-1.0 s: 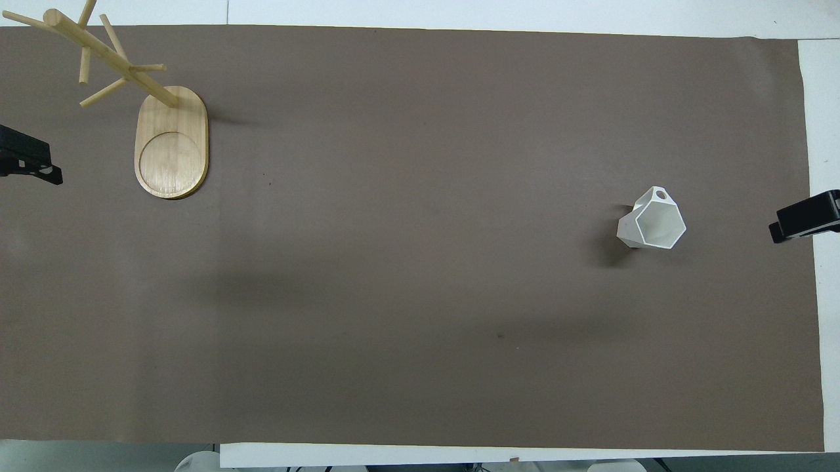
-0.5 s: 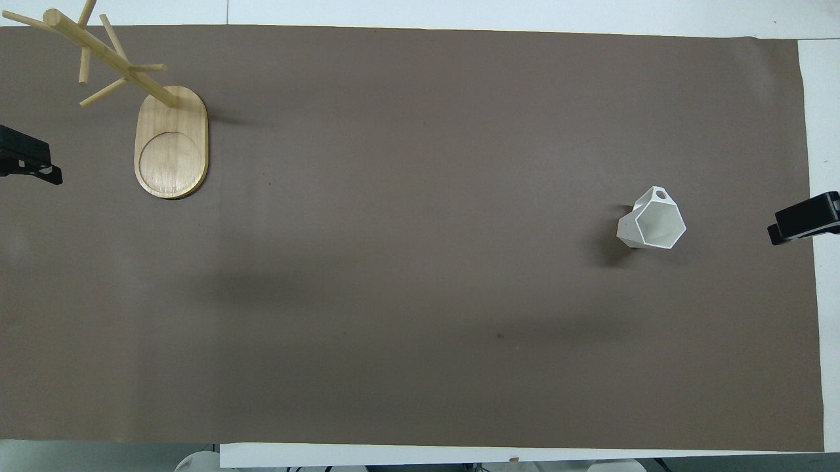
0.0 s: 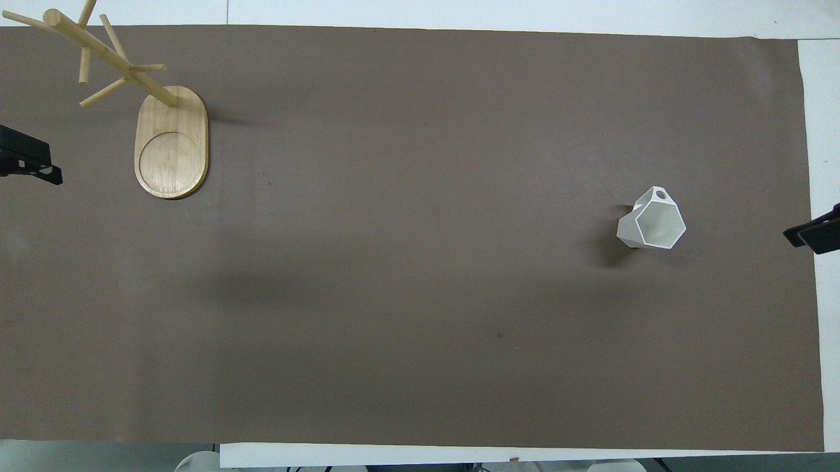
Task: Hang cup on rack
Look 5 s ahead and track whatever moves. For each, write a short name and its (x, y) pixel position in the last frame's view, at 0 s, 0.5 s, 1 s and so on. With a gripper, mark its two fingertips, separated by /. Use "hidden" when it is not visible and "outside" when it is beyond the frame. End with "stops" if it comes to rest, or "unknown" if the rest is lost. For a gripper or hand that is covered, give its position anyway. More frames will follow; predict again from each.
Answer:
white faceted cup: (652, 220) (652, 220) (652, 220) (652, 220) (652, 220) (652, 220) (643, 221) (583, 190) (451, 164) (403, 160) (400, 159)
robot's left gripper: (53, 176)/outside (53, 176)/outside (54, 177)/outside (59, 176)/outside (65, 176)/outside (67, 176)/outside (67, 176)/outside (102, 147)/(34, 170) (257, 179)/(189, 198) (369, 185)/(308, 208) (394, 153)/(340, 179)
robot's right gripper: outside/(797, 236) (791, 181)/(788, 230) (708, 205)/(710, 253) (668, 209)/(669, 254) (656, 206)/(659, 252) (642, 205)/(646, 251) (628, 210)/(633, 248) (567, 179)/(573, 220) (434, 147)/(430, 190) (402, 150)/(394, 192) (397, 149)/(387, 191)

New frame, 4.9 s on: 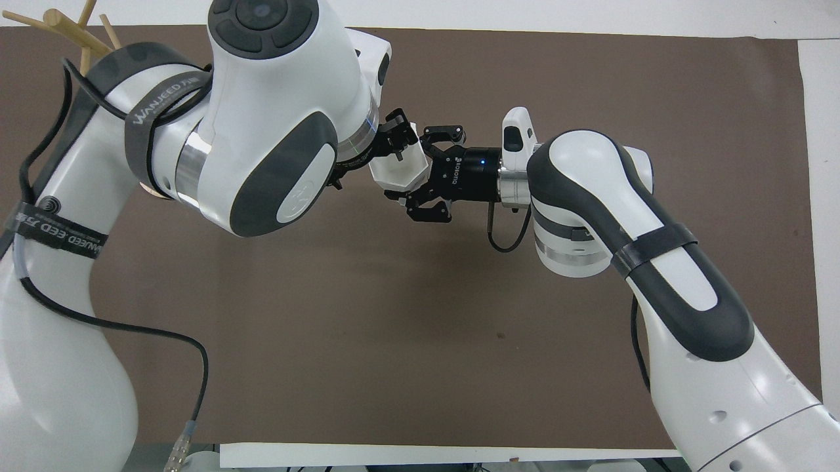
white faceted cup: (400, 159) (400, 159) (401, 155) (368, 132) (298, 79) (281, 94) (225, 88) (186, 89) (171, 88) stops
robot's left gripper: (393, 153)/(338, 180) (386, 174)/(373, 180) (381, 174)/(377, 176) (347, 150)/(343, 152) (279, 102)/(276, 105) (271, 119)/(269, 121) (216, 113)/(215, 116) (194, 117)/(194, 121) (172, 114)/(172, 117) (172, 107)/(172, 135) (152, 135)/(130, 182)
robot's right gripper: (397, 149)/(387, 191) (397, 149)/(388, 191) (401, 145)/(390, 190) (478, 131)/(471, 186) (632, 149)/(632, 202) (752, 156)/(737, 208) outside/(815, 222) outside/(803, 225) outside/(793, 224) stops

